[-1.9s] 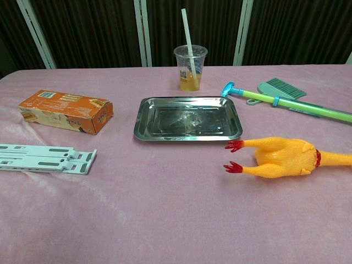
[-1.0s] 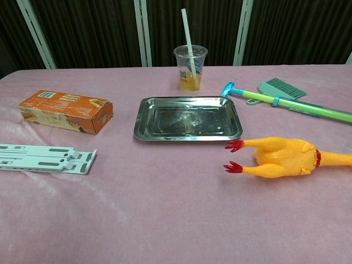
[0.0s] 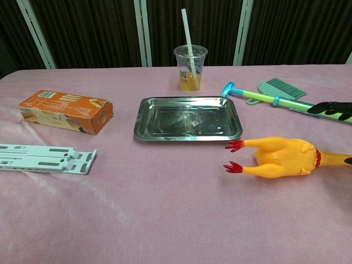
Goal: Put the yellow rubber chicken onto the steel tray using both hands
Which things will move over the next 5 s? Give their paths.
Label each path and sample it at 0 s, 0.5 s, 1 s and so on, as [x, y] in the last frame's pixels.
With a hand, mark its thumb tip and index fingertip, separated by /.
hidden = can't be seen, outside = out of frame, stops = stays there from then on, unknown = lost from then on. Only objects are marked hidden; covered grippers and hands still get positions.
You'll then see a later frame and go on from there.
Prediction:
yellow rubber chicken: [300, 157] [300, 157] [301, 160] [295, 159] [277, 147] [250, 131] [221, 121] [208, 119] [202, 117] [197, 114] [196, 115]
left hand: outside outside outside outside [0, 127]/[20, 73] [51, 118]/[82, 63] [124, 124]/[151, 74] [162, 124]/[181, 82] [172, 125]/[186, 90] [176, 120]/[186, 91] [176, 120]/[183, 93]
right hand: [345, 161]/[308, 111] [337, 174]/[300, 131] [328, 173]/[309, 145] [321, 167]/[309, 146] [306, 156]/[294, 133] [281, 141]/[270, 118] [252, 130]/[244, 108] [240, 128]/[232, 107] [233, 125]/[226, 104] [228, 124]/[222, 103] [228, 124]/[223, 103]

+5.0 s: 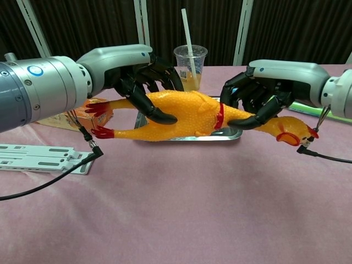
yellow rubber chicken: [196, 116] [202, 116] [204, 114] [205, 108] [205, 108] [211, 107] [217, 106] [213, 92] [208, 93] [206, 102] [208, 110]
left hand: [176, 120]/[183, 94] [168, 125]/[180, 82] [168, 124]/[177, 94] [168, 120]/[174, 96] [169, 118]/[175, 94] [163, 117]/[173, 77] [144, 114]/[157, 58] [98, 99]/[113, 37] [49, 106]/[66, 42] [28, 120]/[45, 59] [23, 126]/[39, 66]
right hand: [228, 124]/[223, 103] [234, 123]/[229, 104] [233, 117]/[229, 98] [234, 108]/[230, 91] [235, 108]/[232, 91] [241, 109]/[238, 91] [246, 109]/[242, 91] [239, 96]/[238, 80] [230, 96]/[230, 82] [225, 104]/[226, 92] [226, 113]/[221, 93]

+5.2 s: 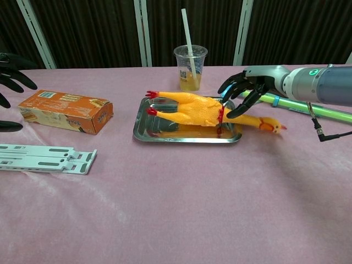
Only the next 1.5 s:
left hand: [22, 127]/[38, 66] [7, 120]/[20, 58] outside outside
right hand: [227, 116]/[219, 92] [238, 99]/[229, 73] outside outside

